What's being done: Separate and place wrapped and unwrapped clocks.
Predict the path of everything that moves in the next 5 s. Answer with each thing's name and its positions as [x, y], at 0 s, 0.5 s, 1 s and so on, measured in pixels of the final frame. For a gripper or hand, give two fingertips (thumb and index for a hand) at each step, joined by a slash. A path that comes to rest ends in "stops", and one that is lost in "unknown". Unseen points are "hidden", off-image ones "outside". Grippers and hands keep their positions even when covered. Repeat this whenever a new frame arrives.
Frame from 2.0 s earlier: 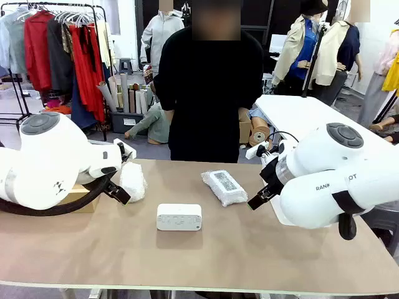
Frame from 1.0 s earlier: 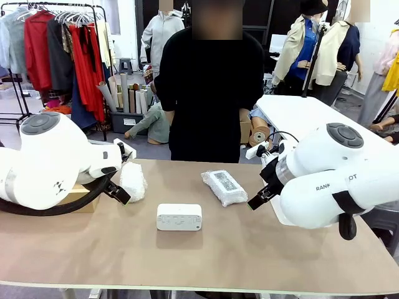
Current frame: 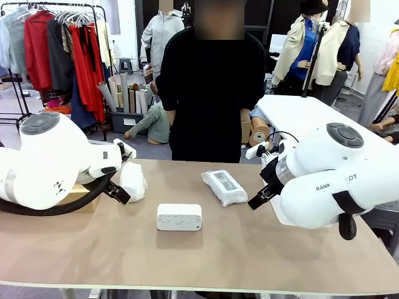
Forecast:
robot's left gripper: [126, 203]/[106, 189] [129, 206]/[109, 193] [135, 191]/[119, 179] [125, 174]/[122, 158] [119, 169]/[119, 152] [118, 172]/[119, 154] [110, 161]/[116, 144] [103, 138]/[109, 122] [99, 127]/[105, 113] [95, 123]/[101, 110] [98, 125]/[103, 112]
robot's right gripper: [269, 193]/[250, 207] [267, 194]/[248, 208] [258, 194]/[240, 207] [266, 174]/[257, 190] [272, 159]/[266, 174] [271, 160]/[265, 177] [267, 149]/[269, 169] [273, 129]/[277, 147] [283, 127]/[289, 141] [287, 123]/[293, 136] [287, 124]/[294, 137]

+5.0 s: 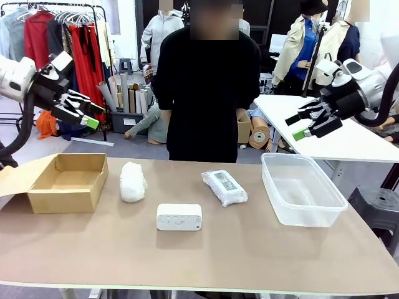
hand on the left: outside [165, 159]/[159, 165] [152, 133]/[152, 137] [168, 150]/[166, 161] [185, 166]/[181, 185] [183, 166]/[179, 186] [179, 167]/[175, 187] [178, 167]/[174, 187] [180, 166]/[177, 187] stops

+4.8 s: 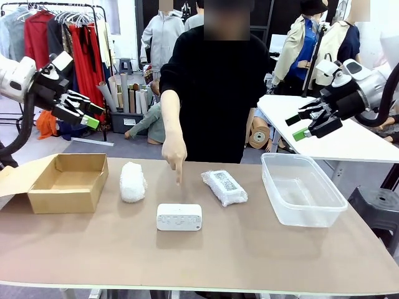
robot's right gripper: [287, 124]/[294, 137] [287, 124]/[294, 137] [282, 127]/[290, 140] [262, 139]/[271, 154] [236, 156]/[241, 173] [219, 165]/[223, 186] [210, 169]/[213, 191] [209, 173]/[212, 194] [195, 187]/[197, 208] [185, 196]/[186, 218] [182, 199]/[182, 221]

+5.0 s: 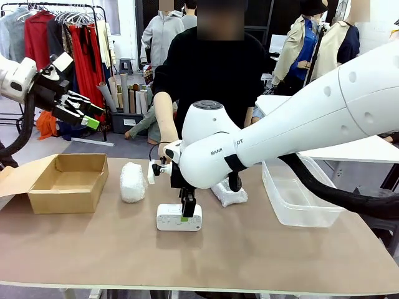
white unwrapped clock: [179, 217] [179, 217] [179, 217] [179, 217] [180, 207] [181, 181] [190, 139] [196, 103] [199, 86] stops
robot's right gripper: [182, 199]/[182, 221] [182, 204]/[182, 225] [183, 208]/[183, 230] [182, 216]/[182, 227] [182, 211]/[181, 222] [183, 184]/[183, 193] [196, 143]/[197, 150] [196, 100]/[197, 108] [202, 83]/[203, 91] stops

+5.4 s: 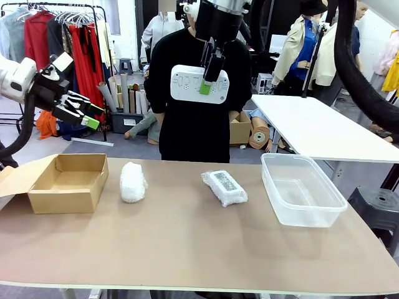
white unwrapped clock: [199, 85] [214, 80] [254, 77] [299, 99] [326, 129] [329, 134] [327, 141] [318, 147] [311, 154] [305, 163] [302, 167]
robot's right gripper: [202, 84]/[202, 92] [214, 82]/[212, 88] [260, 74]/[255, 81] [304, 101]/[294, 107] [336, 132]/[323, 137] [335, 133]/[321, 138] [334, 139]/[320, 144] [325, 150]/[312, 152] [314, 160]/[301, 161] [309, 168]/[296, 168] [309, 170]/[296, 169]

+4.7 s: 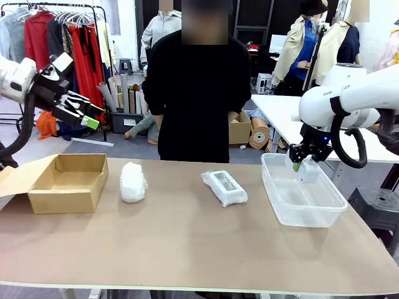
white unwrapped clock: [302, 166] [302, 167] [302, 168] [302, 170] [303, 176] [302, 182] [296, 187] stops
robot's right gripper: [309, 169]/[296, 169] [308, 170]/[296, 170] [308, 170]/[296, 170] [308, 171]/[296, 171] [308, 176]/[295, 176] [306, 183]/[294, 182] [300, 189]/[288, 188] [300, 189]/[288, 188] [305, 187]/[285, 185] [309, 180]/[286, 178] [310, 174]/[287, 173]

